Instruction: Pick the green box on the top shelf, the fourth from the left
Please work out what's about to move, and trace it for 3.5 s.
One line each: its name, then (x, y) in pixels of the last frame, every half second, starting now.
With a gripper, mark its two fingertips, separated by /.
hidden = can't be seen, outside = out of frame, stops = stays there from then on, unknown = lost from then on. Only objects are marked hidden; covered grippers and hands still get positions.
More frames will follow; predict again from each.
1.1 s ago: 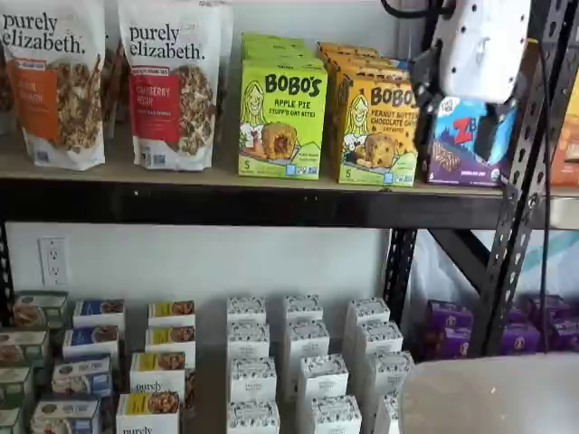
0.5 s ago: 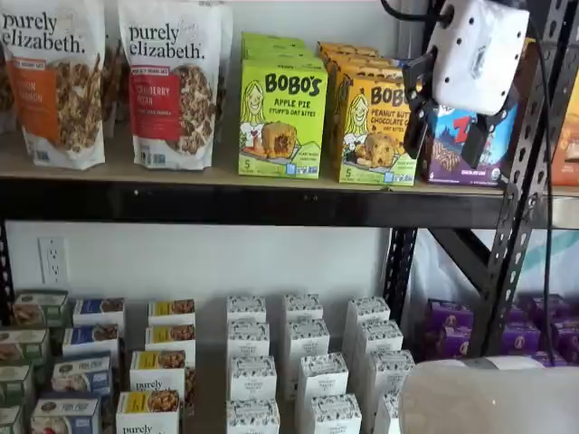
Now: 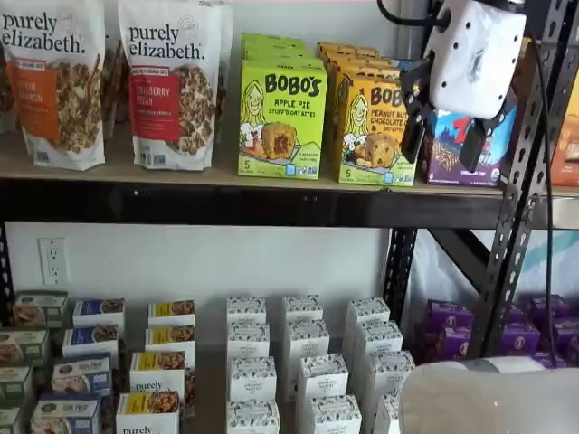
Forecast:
white gripper with black fingers: (409, 161)/(468, 171) (402, 165)/(461, 173) (391, 160)/(449, 168) (376, 149)/(435, 157) (361, 140)/(419, 147) (345, 131)/(401, 137) (333, 116)/(388, 122) (327, 106)/(381, 112)

